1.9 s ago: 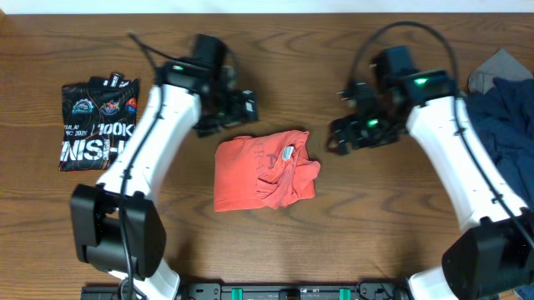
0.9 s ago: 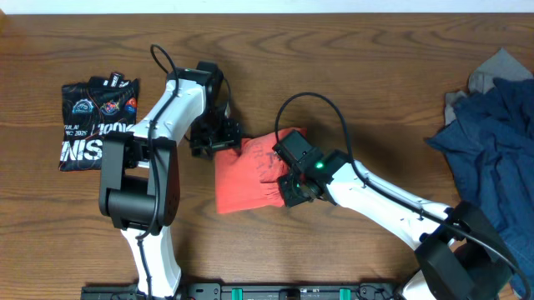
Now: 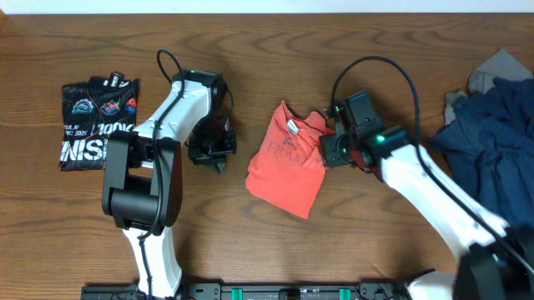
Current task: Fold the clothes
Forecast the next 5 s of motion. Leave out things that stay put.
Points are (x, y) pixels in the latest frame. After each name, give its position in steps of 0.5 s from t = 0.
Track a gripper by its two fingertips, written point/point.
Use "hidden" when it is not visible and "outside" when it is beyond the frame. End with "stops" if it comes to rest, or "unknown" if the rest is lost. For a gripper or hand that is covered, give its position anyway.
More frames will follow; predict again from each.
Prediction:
red t-shirt: (290, 161) (290, 161) (290, 161) (293, 156) (294, 154) (294, 154) (294, 154) (294, 154) (294, 155) (218, 112) (126, 110)
robot's left gripper: (223, 172)/(224, 172) (223, 169)/(227, 168) (223, 169)/(227, 168) (220, 169)/(231, 168) (237, 145)/(259, 142) (248, 134)/(274, 131) (256, 128)/(282, 125) (254, 129)/(281, 128) (286, 136)/(287, 136) (217, 103)/(219, 103) (66, 103)/(92, 83)
robot's right gripper: (320, 150)/(341, 145) (307, 172)/(323, 160) (326, 160)/(326, 160) (332, 115)/(359, 108) (326, 136)/(345, 131) (314, 136)/(330, 132) (310, 140)/(336, 133) (326, 142)/(357, 134) (330, 149)/(362, 140) (334, 153)/(366, 144) (335, 153)/(367, 145)

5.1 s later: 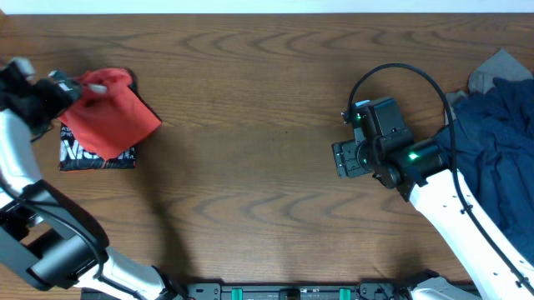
robot's left gripper: (51, 113)/(78, 87) (79, 106)/(104, 79) (196, 144)/(233, 134) (185, 171)/(227, 169) (148, 171)/(198, 172) (121, 208)/(175, 213) stops
robot's right gripper: (335, 154)/(368, 146) (334, 154)/(368, 145) (341, 126)/(382, 127) (371, 169)/(415, 175) (396, 167)/(445, 170) (395, 183)/(444, 186) (394, 195)/(443, 198) (392, 184)/(443, 178) (385, 171)/(435, 163) (374, 172)/(419, 164) (374, 173)/(419, 164)

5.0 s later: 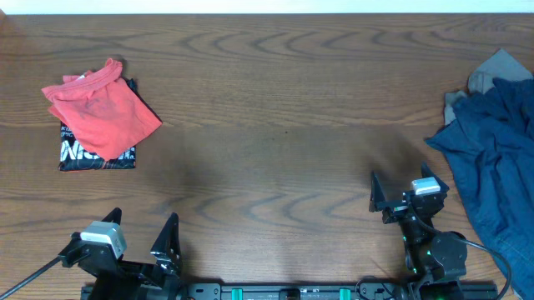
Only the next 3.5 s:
robot's left gripper: (122, 208)/(175, 213) (122, 208)/(175, 213) (113, 211)/(166, 206) (128, 177)/(173, 170) (135, 174)/(176, 165) stops

